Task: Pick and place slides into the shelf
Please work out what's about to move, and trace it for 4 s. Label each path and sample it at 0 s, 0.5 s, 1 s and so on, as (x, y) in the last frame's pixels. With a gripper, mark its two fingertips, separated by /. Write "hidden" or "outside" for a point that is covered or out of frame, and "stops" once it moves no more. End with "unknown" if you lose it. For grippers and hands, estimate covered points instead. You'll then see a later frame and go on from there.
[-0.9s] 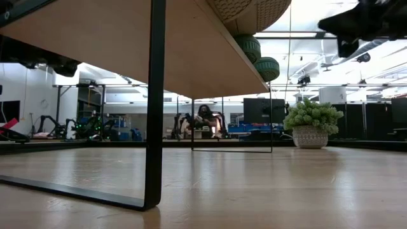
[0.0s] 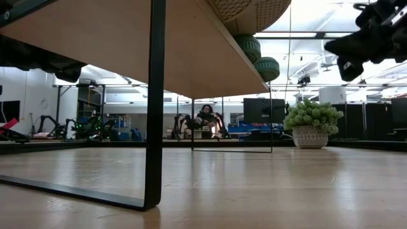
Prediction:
right gripper: (325, 46)/(345, 80) (323, 53)/(341, 85) (321, 56)/(341, 86) stops

